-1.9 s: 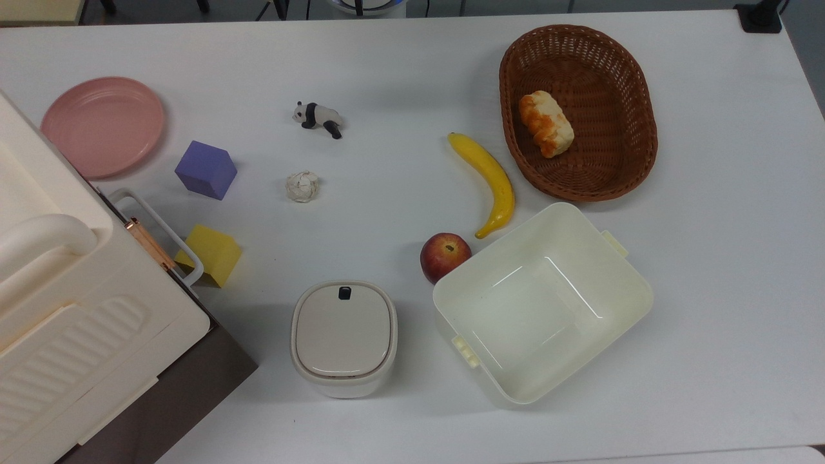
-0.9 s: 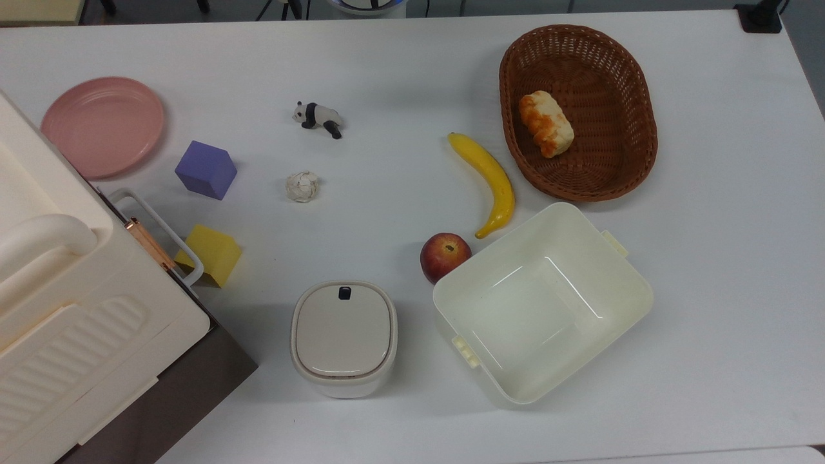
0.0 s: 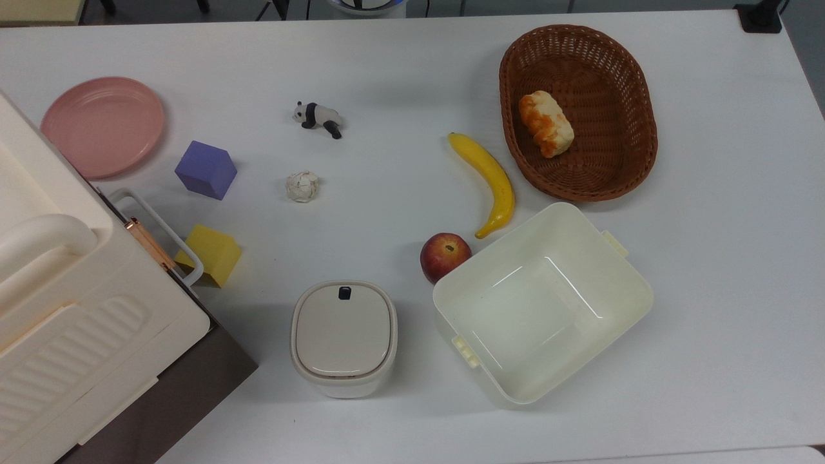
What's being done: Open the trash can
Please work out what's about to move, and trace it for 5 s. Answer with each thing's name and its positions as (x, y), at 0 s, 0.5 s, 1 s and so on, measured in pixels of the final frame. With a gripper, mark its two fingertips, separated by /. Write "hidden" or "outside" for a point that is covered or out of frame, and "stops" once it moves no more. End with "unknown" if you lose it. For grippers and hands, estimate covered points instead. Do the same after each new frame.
gripper: (288, 15)/(357, 7) (279, 13)/(348, 8) (318, 85)/(338, 84) (332, 124)/(332, 124) (333, 194)/(334, 194) (319, 256)/(319, 256) (329, 281)/(330, 281) (336, 289)/(337, 289) (342, 292)/(343, 292) stops

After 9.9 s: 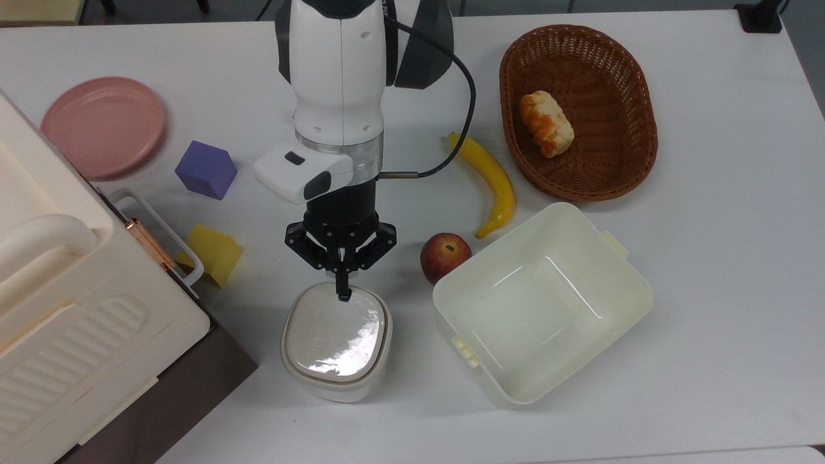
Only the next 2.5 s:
gripper: (343, 290)/(343, 290) (328, 241)/(332, 241) (309, 122)/(364, 127) (289, 69)/(360, 78) (272, 59)/(342, 69) (265, 55)/(336, 66)

